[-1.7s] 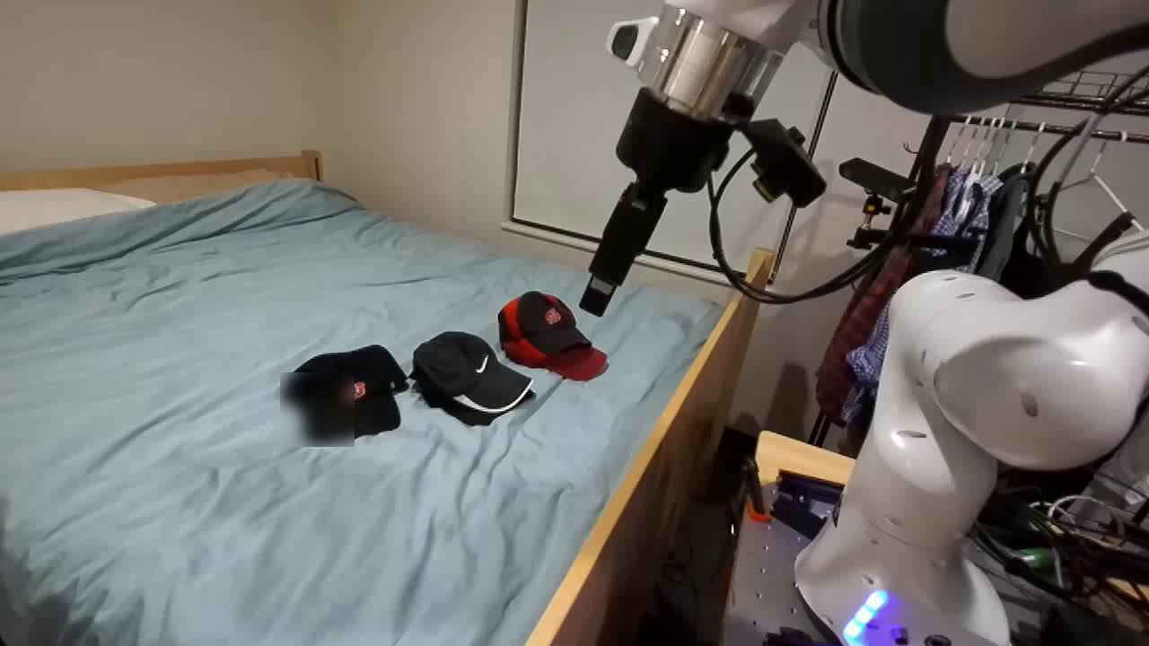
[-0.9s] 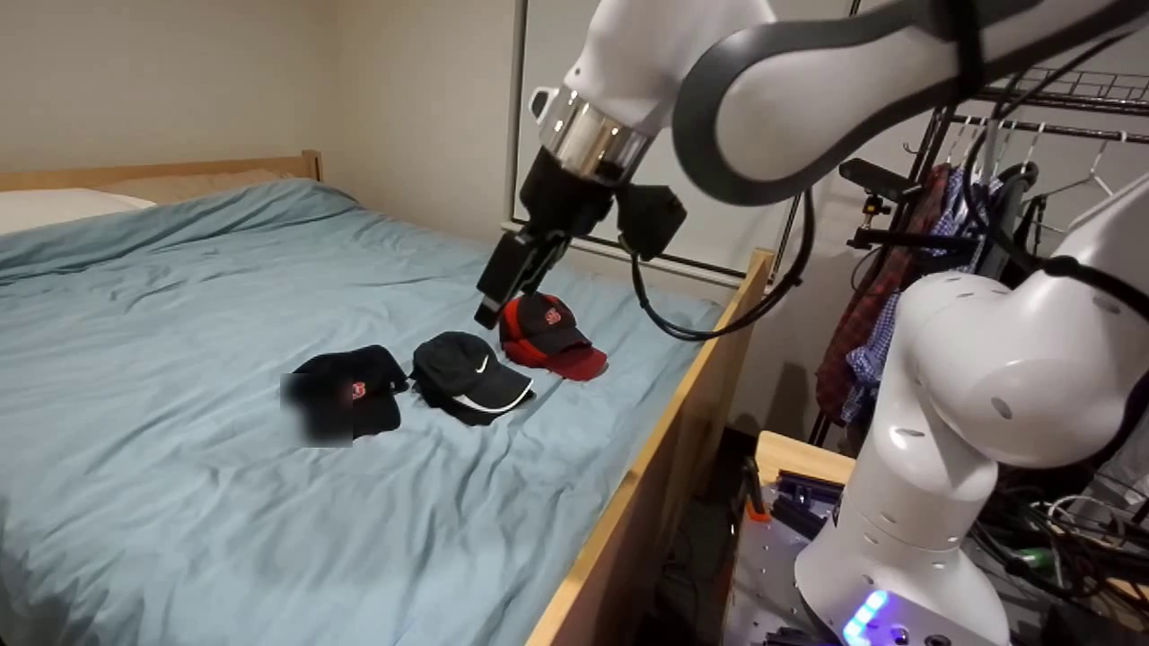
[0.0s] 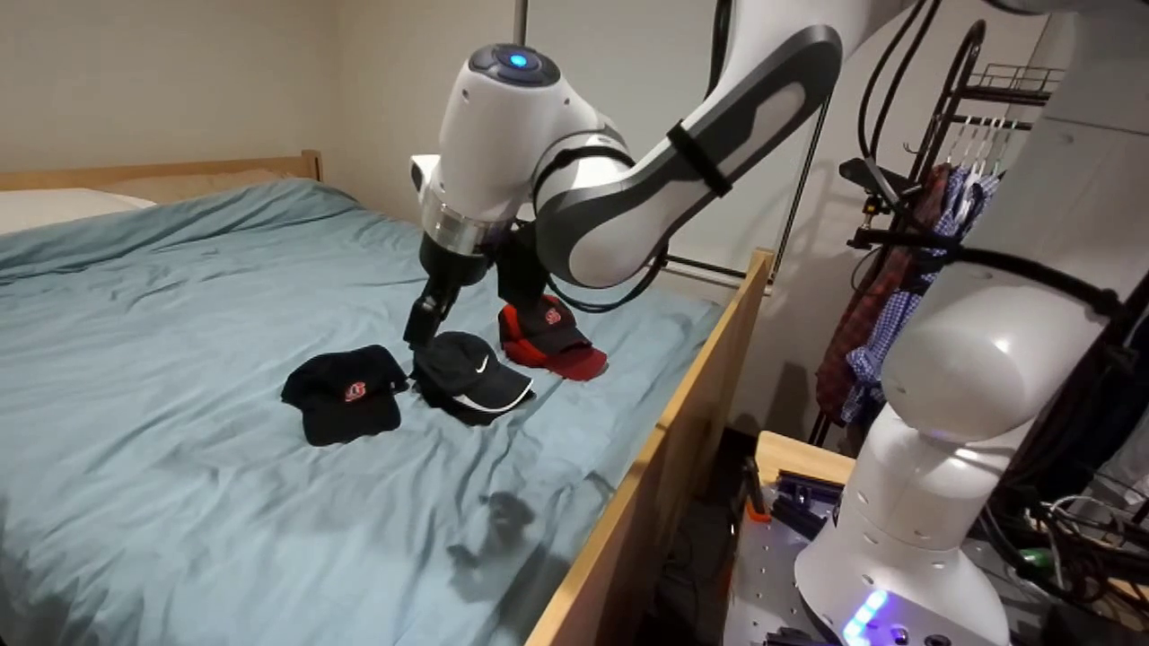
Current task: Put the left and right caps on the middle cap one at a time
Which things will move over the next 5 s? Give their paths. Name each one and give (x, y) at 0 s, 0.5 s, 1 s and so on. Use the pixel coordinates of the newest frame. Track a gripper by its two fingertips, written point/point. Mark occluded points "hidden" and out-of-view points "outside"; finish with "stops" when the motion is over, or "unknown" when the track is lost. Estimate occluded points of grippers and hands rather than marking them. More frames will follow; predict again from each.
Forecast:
black cap with red logo: (345, 395) (345, 395) (345, 395) (345, 395) (345, 395) (345, 395) (342, 390) (338, 383) (334, 376) (345, 326) (366, 284)
gripper: (447, 300)/(418, 346) (455, 315)/(439, 366) (403, 378)/(388, 428) (399, 375)/(384, 424) (380, 389)/(369, 438) (369, 389)/(361, 438) (365, 382)/(358, 429) (356, 395)/(351, 420) (344, 368)/(343, 371) (359, 291)/(357, 294) (383, 238)/(383, 240)

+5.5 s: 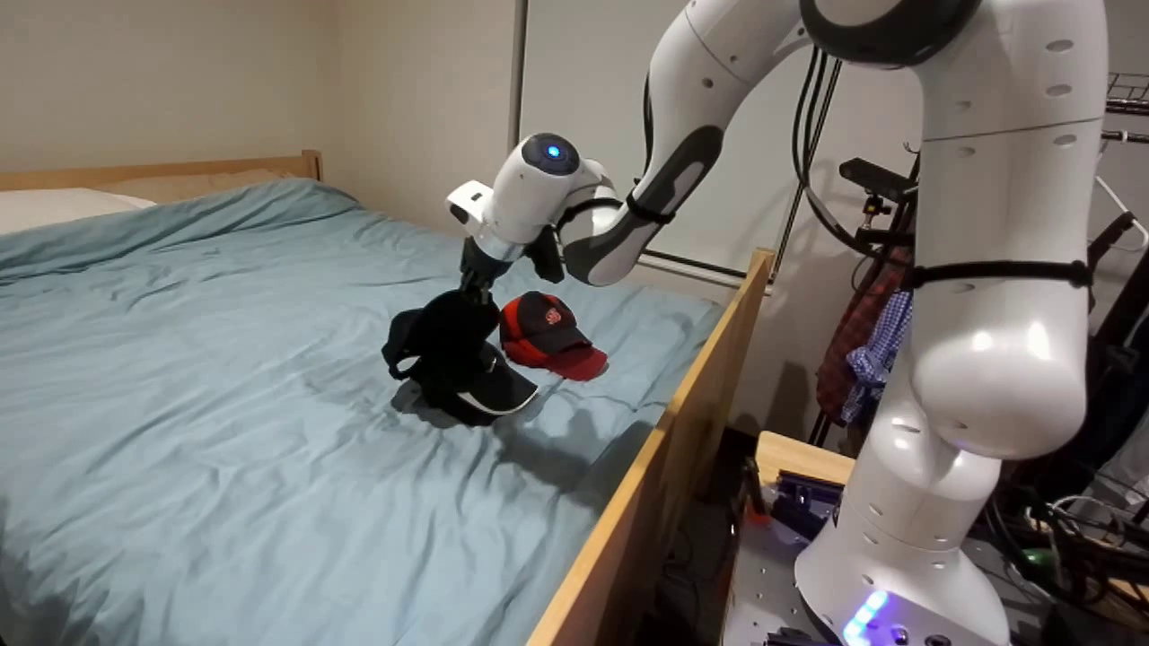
black cap with red logo: (440, 336) (483, 374) (505, 380) (510, 400) stops
gripper: (460, 295)/(460, 298) (506, 343)/(507, 345) (535, 353)/(536, 355) (528, 310)/(537, 321) (484, 297)/(487, 309) (443, 308)/(423, 315) (455, 296)/(430, 300) (512, 247)/(486, 258) (571, 243)/(558, 262) (573, 254)/(565, 273) (576, 282)/(574, 303)

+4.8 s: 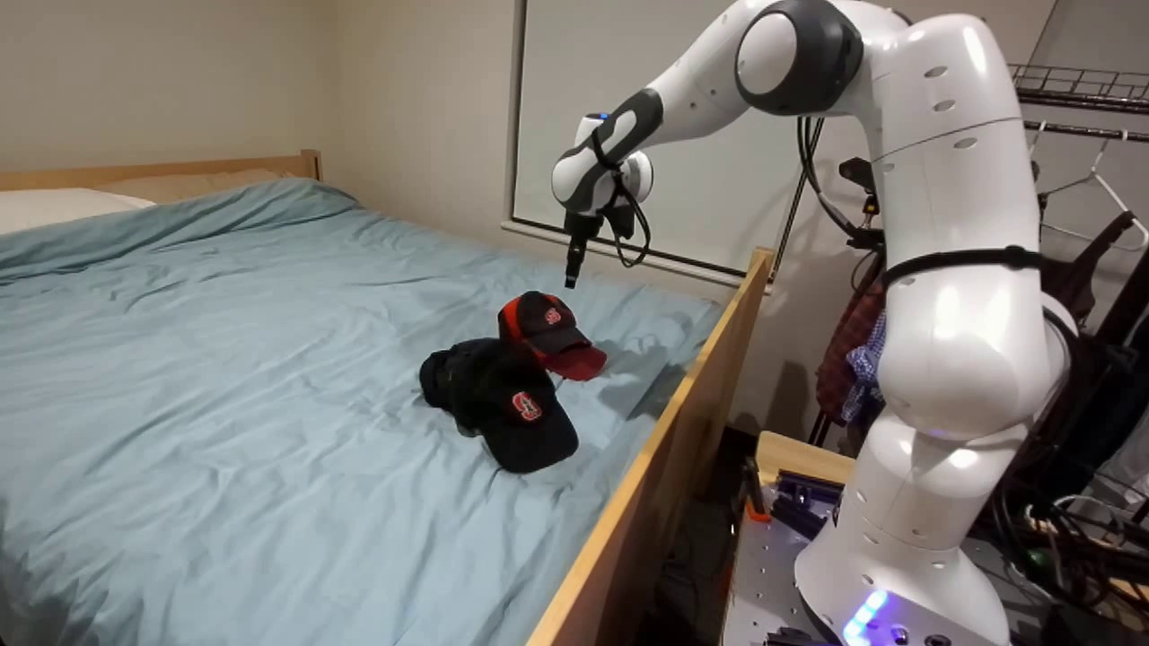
red and black cap: (542, 327) (540, 327) (537, 328) (534, 328) (531, 327) (526, 325) (499, 299) (470, 290) (481, 310) (511, 342) (521, 358)
maroon cap: (555, 352) (553, 353) (552, 354) (551, 355) (549, 355) (547, 355) (533, 356) (520, 357) stops
gripper: (575, 265)/(570, 286) (575, 307)/(578, 330) (570, 326)/(573, 352) (559, 328)/(559, 356) (555, 324)/(554, 340) (548, 308)/(547, 311) (524, 270)/(524, 271) (502, 260)/(502, 261) (515, 287)/(516, 289) (548, 309)/(549, 311) (586, 339)/(598, 353)

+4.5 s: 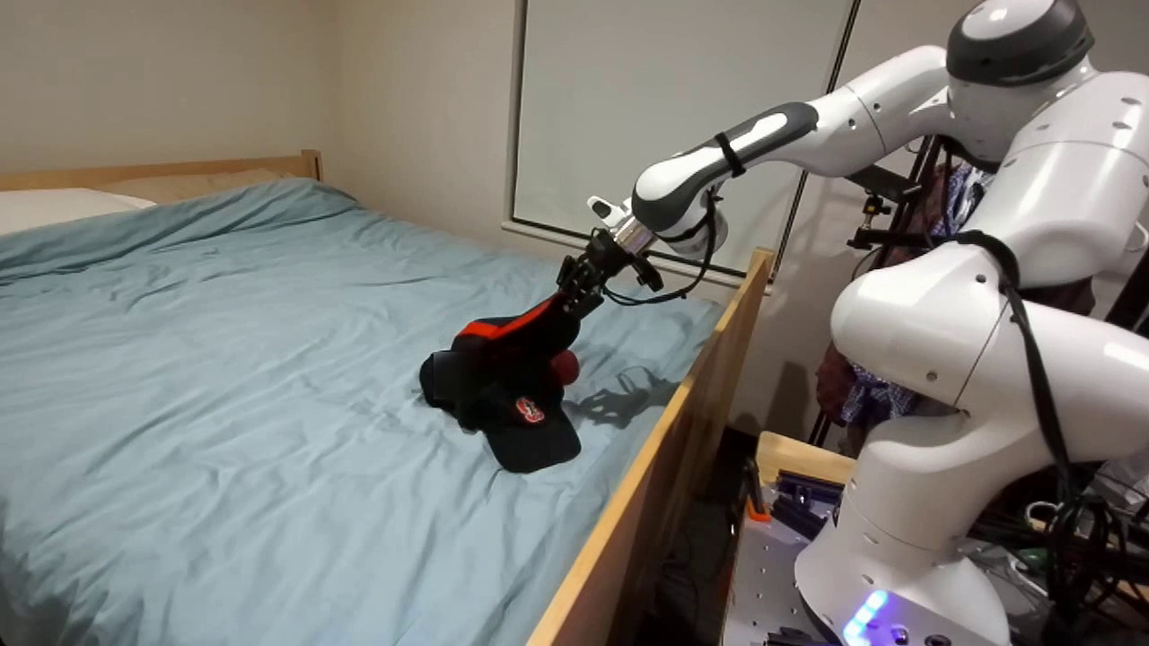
red and black cap: (513, 345) (522, 359) (530, 374) (537, 386) stops
gripper: (550, 311)/(551, 313) (588, 341)/(601, 355) (602, 363)/(635, 378) (577, 308)/(597, 330) (569, 304)/(588, 326) (577, 315)/(606, 331) (580, 321)/(612, 333) (587, 354)/(621, 365) (568, 358)/(597, 377) (561, 358)/(592, 377) (548, 348)/(566, 360)

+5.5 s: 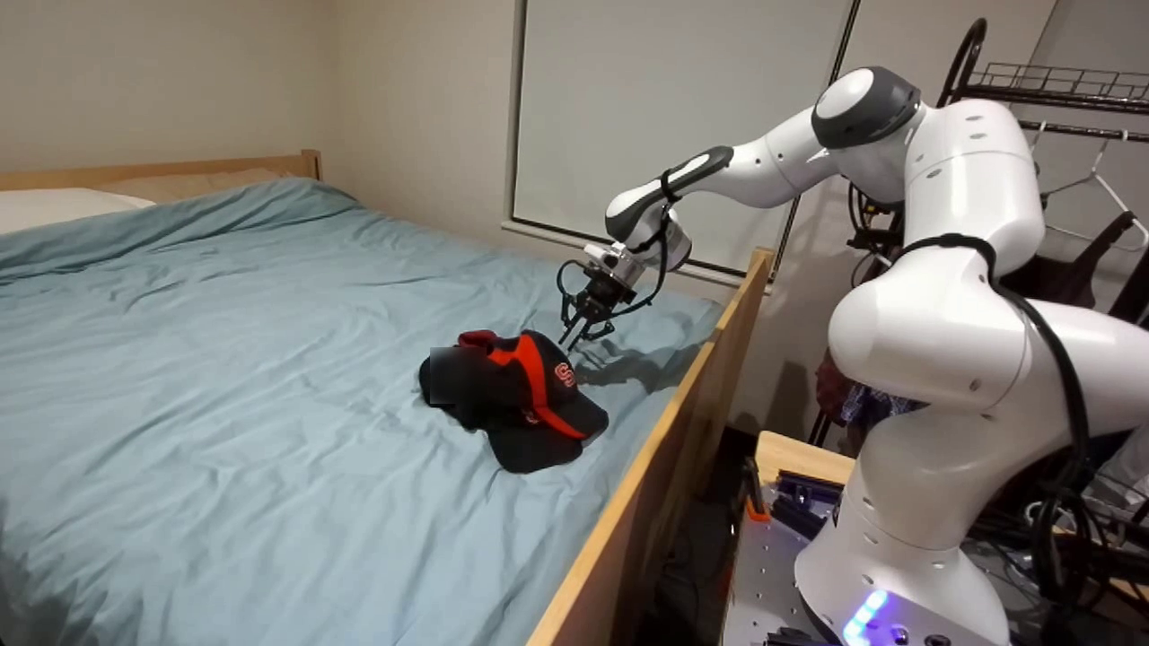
maroon cap: (513, 359) (513, 359) (512, 359) (512, 359) (497, 336) (482, 342) stops
gripper: (561, 344)/(569, 350) (561, 355)/(586, 368) (540, 360)/(572, 381) (537, 362)/(563, 381) (525, 324)/(547, 347) (519, 291)/(536, 318) (515, 255)/(531, 285) (520, 294)/(541, 326) (502, 333)/(524, 365) (488, 328)/(507, 361) (485, 321)/(505, 351)

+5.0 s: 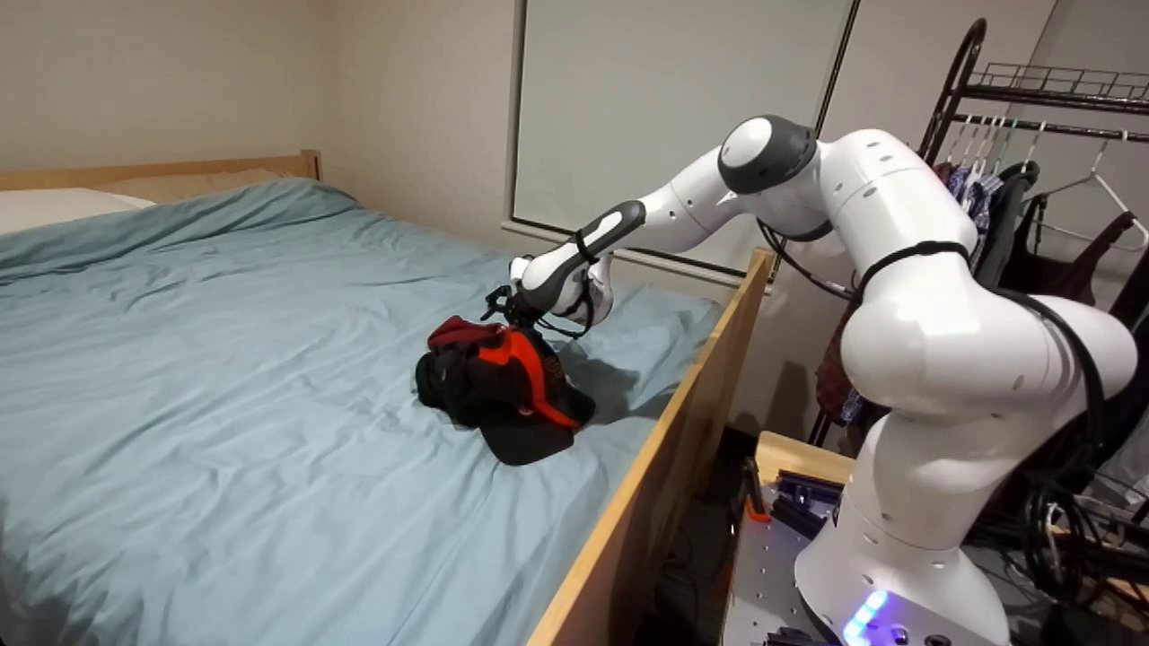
maroon cap: (481, 343) (479, 342) (481, 336) (493, 297) (514, 293) (540, 300) (534, 307) (528, 314) (531, 323) (552, 339) (555, 361)
gripper: (485, 321)/(505, 351) (479, 340)/(491, 357) (488, 333)/(489, 335) (499, 285)/(499, 287) (524, 286)/(524, 288) (543, 283)/(543, 284) (535, 299)/(536, 301) (532, 297)/(532, 299) (515, 298)/(513, 300) (549, 331)/(548, 333) (513, 362)/(513, 365)

